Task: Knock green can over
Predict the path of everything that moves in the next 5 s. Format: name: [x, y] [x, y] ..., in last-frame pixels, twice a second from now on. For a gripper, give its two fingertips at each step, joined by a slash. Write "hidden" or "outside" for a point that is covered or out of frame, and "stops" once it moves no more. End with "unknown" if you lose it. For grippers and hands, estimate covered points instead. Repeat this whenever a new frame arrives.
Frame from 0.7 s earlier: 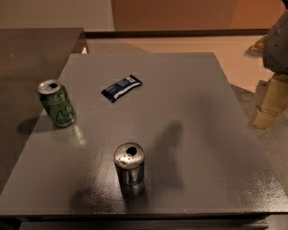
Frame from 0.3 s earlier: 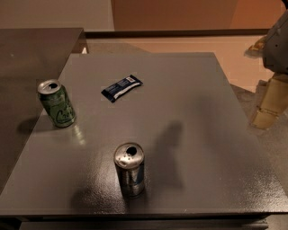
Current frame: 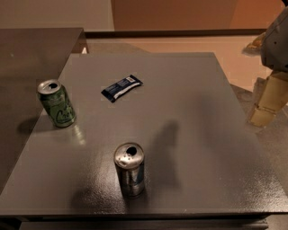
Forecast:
green soda can: [57, 103] [57, 103] [57, 103] [57, 103] [57, 103] [57, 103] [57, 103] [57, 103] [60, 100] [69, 93] [86, 83]
robot gripper: [253, 128]/[245, 52] [213, 119]/[210, 46] [172, 114]/[173, 44] [131, 114]/[138, 45] [97, 120]/[106, 51] [64, 123]/[78, 57] [43, 123]/[59, 64] [43, 112]/[55, 82] [47, 103]/[56, 83] [56, 94]/[65, 75] [74, 84]/[81, 66]

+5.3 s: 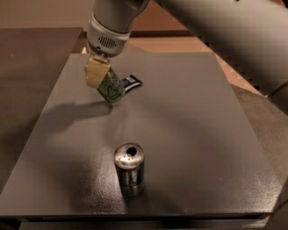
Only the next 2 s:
green soda can: [105, 82] [127, 82] [138, 82] [144, 83] [150, 84]
robot gripper: [93, 85]/[99, 66] [115, 85]/[119, 67] [127, 87]/[129, 68] [132, 89]/[134, 71] [138, 91]/[138, 73]

